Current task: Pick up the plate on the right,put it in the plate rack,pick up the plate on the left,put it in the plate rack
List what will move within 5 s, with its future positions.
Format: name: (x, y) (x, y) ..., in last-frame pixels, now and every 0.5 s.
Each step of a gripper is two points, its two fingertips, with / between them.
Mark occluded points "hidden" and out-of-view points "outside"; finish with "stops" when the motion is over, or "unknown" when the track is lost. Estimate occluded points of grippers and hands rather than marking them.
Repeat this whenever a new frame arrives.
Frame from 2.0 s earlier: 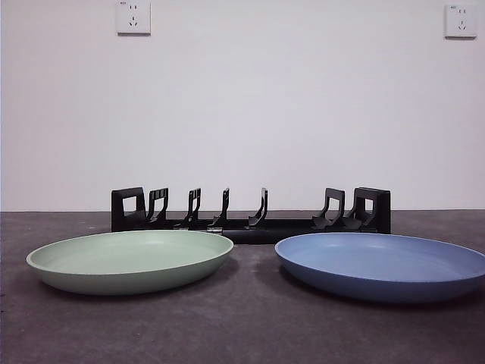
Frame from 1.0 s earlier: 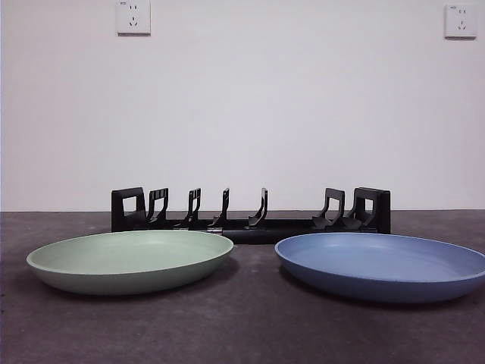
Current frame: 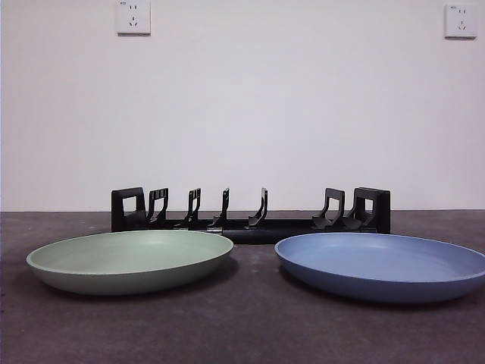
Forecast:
blue plate: (383, 267) (383, 267) (383, 267) (383, 267) (383, 267) (382, 267) (379, 248) (359, 140) (308, 46) (288, 32) (271, 30)
left gripper: outside outside outside outside outside outside outside (159, 23)/(151, 0) (209, 38)/(209, 1) (212, 35)/(220, 7) (218, 32)/(218, 15)
right gripper: outside outside outside (444, 136)/(483, 144) (426, 200)/(483, 208) (428, 254)/(481, 259) (450, 242)/(465, 241) (435, 129)/(447, 129) (397, 38)/(406, 41) (379, 27)/(389, 31) (368, 15)/(384, 24)

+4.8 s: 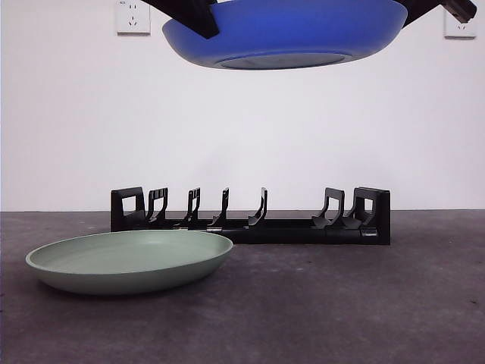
blue plate: (285, 31) (254, 28) (207, 4) (193, 88) (184, 155) (181, 173) stops
left gripper: (214, 34)/(216, 14) (223, 30)/(220, 17) outside outside (195, 122)/(191, 120) (194, 143)/(186, 145) (191, 106)/(177, 117) outside outside outside outside
right gripper: (377, 27)/(389, 32) (357, 2)/(378, 14) outside outside outside (422, 8)/(437, 0) (421, 11)/(440, 0) (305, 77)/(343, 87) (213, 163)/(266, 183) (197, 246)/(243, 255) (210, 254)/(227, 254)

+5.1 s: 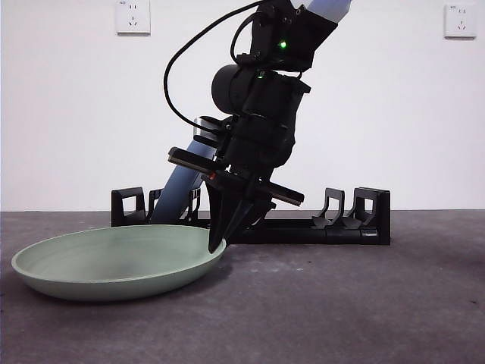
green plate: (119, 262) (225, 142) (241, 33) (249, 35) (254, 35) (257, 52) (275, 20) (260, 54) (250, 101) (255, 137) (250, 167)
left gripper: outside (37, 40)/(128, 24) (159, 83)/(171, 32) (173, 66)/(176, 40) (183, 59)/(185, 42) (188, 63)/(190, 49) outside outside (263, 89)/(255, 86) (269, 125)/(261, 122) (266, 160)/(258, 156)
right gripper: (211, 253)/(221, 249) (303, 130)/(314, 126) (331, 36)/(340, 41) (344, 38)/(354, 43) (340, 54)/(348, 61) (334, 47)/(360, 61) outside outside outside outside outside

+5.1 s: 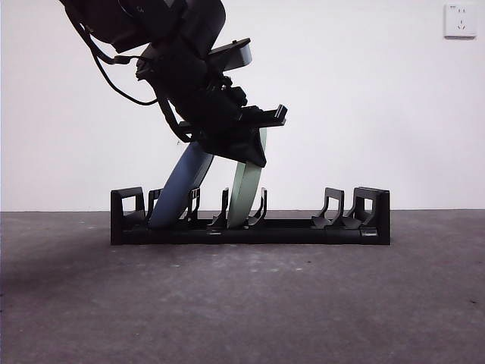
green plate: (249, 171) (248, 172) (257, 177) stops
left gripper: (264, 165)/(257, 161) (262, 173)/(255, 169) (270, 181)/(253, 178) (267, 133)/(250, 132) outside outside outside outside outside outside outside

